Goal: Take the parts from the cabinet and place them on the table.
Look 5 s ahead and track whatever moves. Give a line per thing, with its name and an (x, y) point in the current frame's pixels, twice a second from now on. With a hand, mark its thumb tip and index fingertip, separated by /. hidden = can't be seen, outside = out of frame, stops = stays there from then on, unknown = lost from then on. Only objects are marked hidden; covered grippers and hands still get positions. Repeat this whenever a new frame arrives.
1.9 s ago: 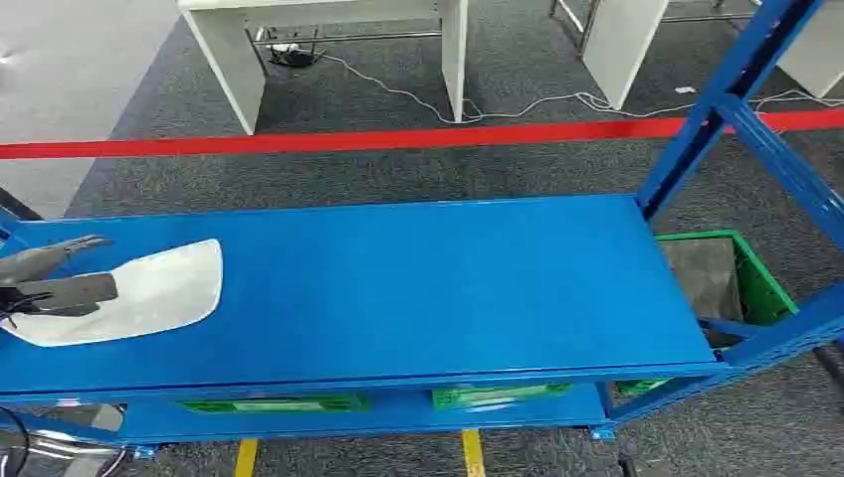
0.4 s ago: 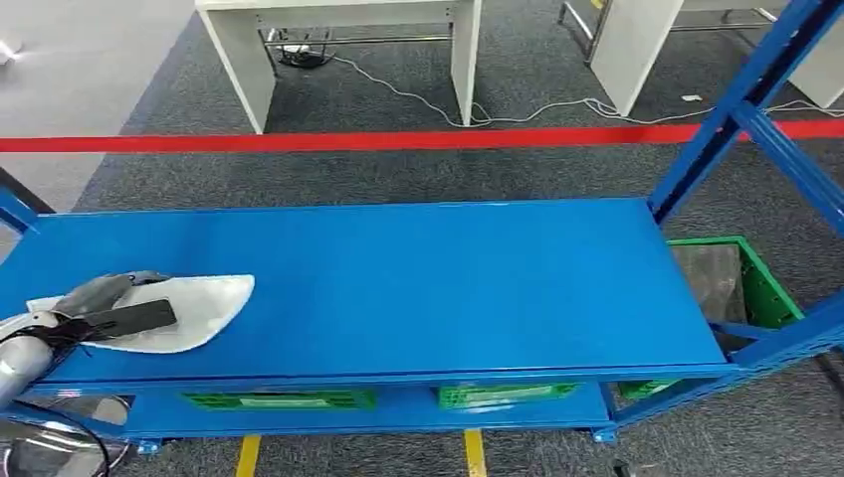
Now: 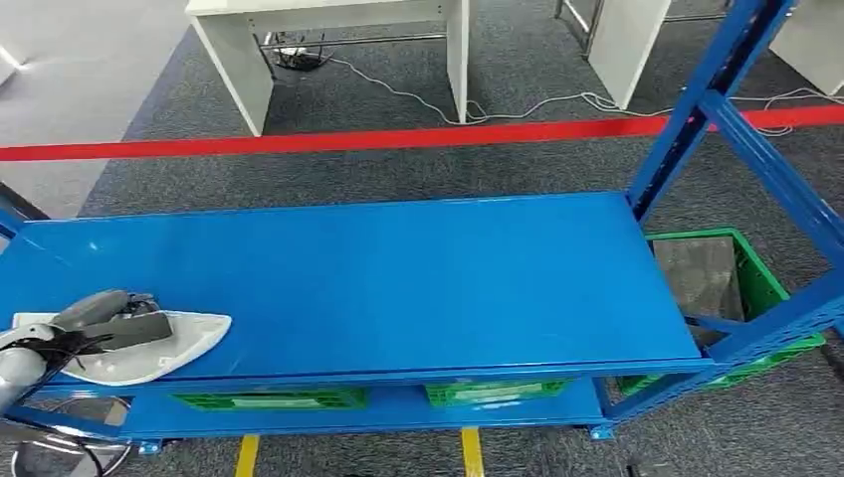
white plastic mirror cover: (128, 345) (115, 338) (116, 314) (116, 284) (116, 254) (116, 224) (98, 229) (80, 223) (68, 219) (61, 218) (60, 221)
left robot hand: (148, 329)/(157, 304) (135, 320)/(143, 296) (132, 296)/(141, 274) (120, 270)/(124, 241) (107, 244)/(107, 207) (95, 217)/(90, 174) (72, 224)/(65, 178) (52, 223)/(35, 180) (37, 220)/(18, 177) (28, 219)/(10, 177) (27, 223)/(9, 180)

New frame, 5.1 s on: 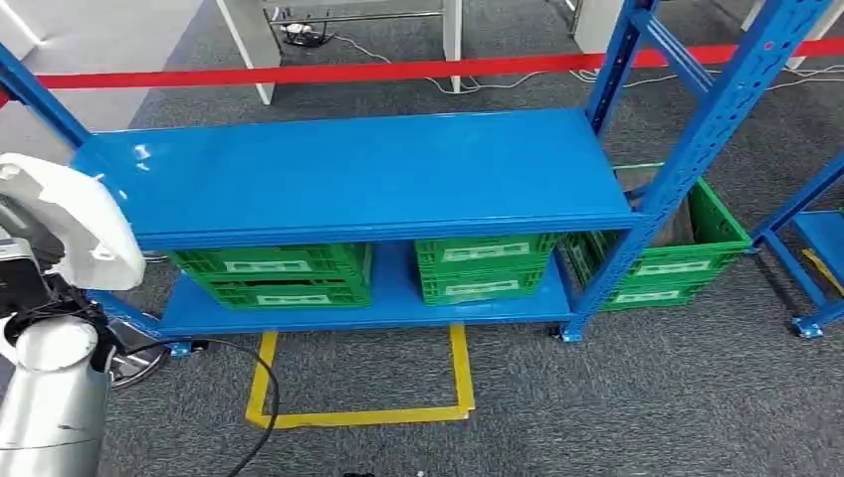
white plastic mirror cover: (61, 221) (55, 220) (59, 227) (64, 235) (64, 245) (44, 273) (20, 307) (12, 313) (15, 299) (18, 279) (20, 282)
left robot hand: (28, 224)/(9, 181) (21, 221)/(4, 179) (25, 228)/(8, 185) (32, 237)/(18, 192) (30, 244)/(14, 202) outside outside outside outside outside outside

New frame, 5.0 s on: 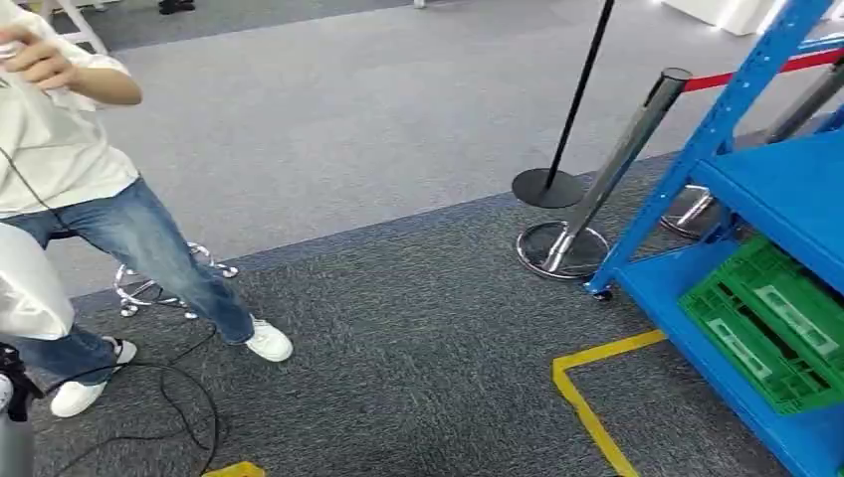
white plastic mirror cover: (20, 282) (20, 281) (23, 279) (26, 277) (26, 280) (26, 285) (28, 279) (29, 273) (30, 271) (31, 268) (34, 263)
human hand on the right: (11, 28)/(0, 38) (195, 0)/(183, 5) (337, 1)/(325, 9) (478, 2)/(467, 14) (607, 14)/(594, 28) (733, 28)/(716, 45) outside outside outside outside outside
human hand on the left: outside (61, 188)/(57, 198) (164, 164)/(159, 173) (267, 141)/(261, 149) (357, 134)/(350, 142) (444, 132)/(437, 140) (538, 150)/(528, 157) (631, 169)/(620, 174) (711, 190)/(699, 195) (747, 203)/(735, 207) (754, 208)/(741, 213)

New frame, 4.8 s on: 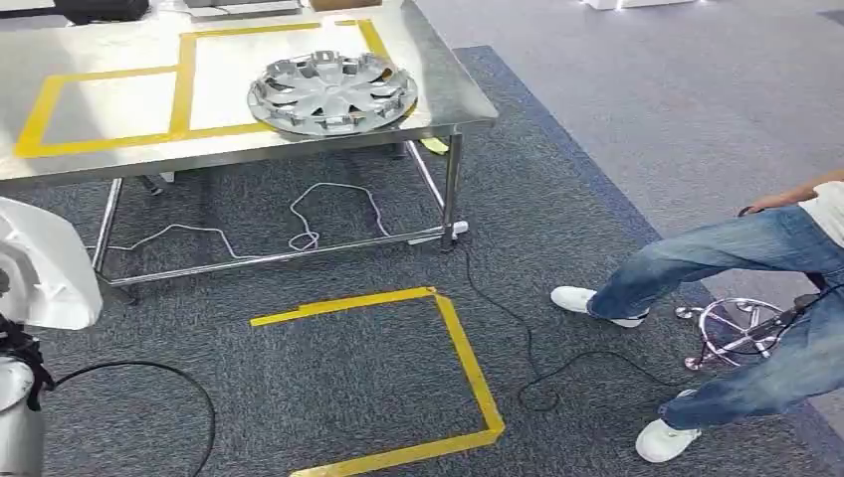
white plastic mirror cover: (33, 264) (35, 262) (38, 260) (42, 267) (46, 268) (46, 271) (50, 268) (49, 270) (51, 268) stops
left robot hand: outside outside (4, 264)/(0, 224) (8, 269)/(0, 228) (12, 269)/(0, 228) (14, 272)/(0, 231) (18, 269)/(3, 228) (17, 271)/(3, 231) (20, 269)/(5, 228) stops

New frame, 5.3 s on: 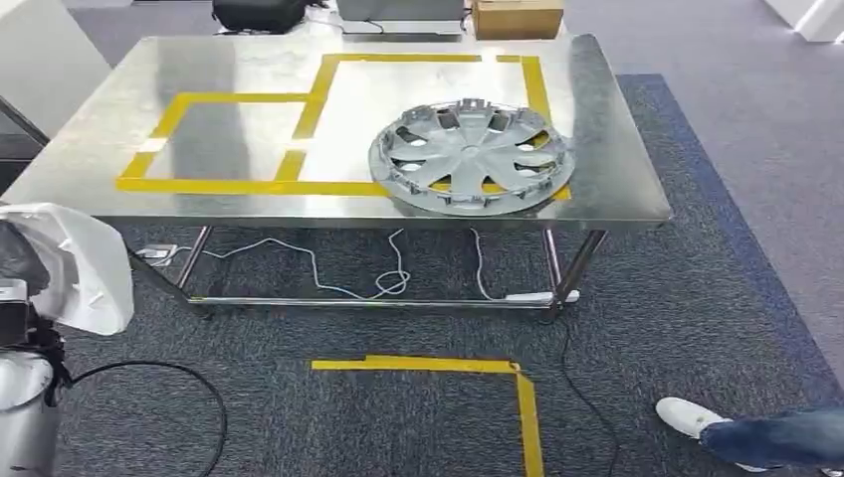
white plastic mirror cover: (57, 266) (55, 268) (54, 271) (55, 274) (54, 277) (55, 278) (56, 277) (92, 266) (137, 253) (192, 248) (204, 242)
left robot hand: (26, 266)/(11, 225) (25, 268)/(9, 227) (24, 271)/(8, 230) (25, 274)/(9, 233) (24, 277)/(8, 236) (25, 277)/(10, 236) (27, 276)/(13, 235) (69, 261)/(64, 219) (121, 242)/(127, 199) (195, 233)/(203, 198) (211, 232)/(222, 198)

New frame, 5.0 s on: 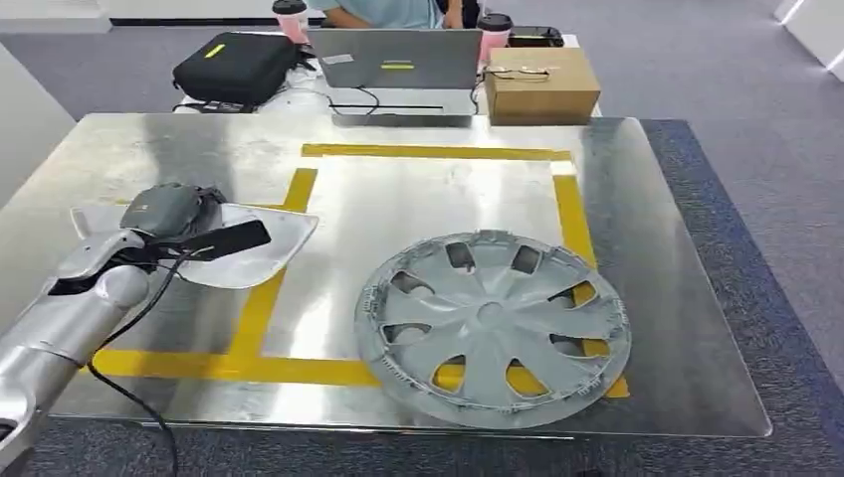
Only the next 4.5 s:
white plastic mirror cover: (204, 242) (193, 242) (148, 250) (155, 259) (158, 266) (160, 258) (179, 237) (183, 216) (188, 196) (193, 178)
left robot hand: (211, 232)/(222, 198) (204, 231)/(214, 200) (158, 244)/(164, 215) (149, 236)/(133, 207) (139, 225)/(101, 195) (122, 204)/(73, 173) (111, 200)/(64, 166) (108, 202)/(61, 168) stops

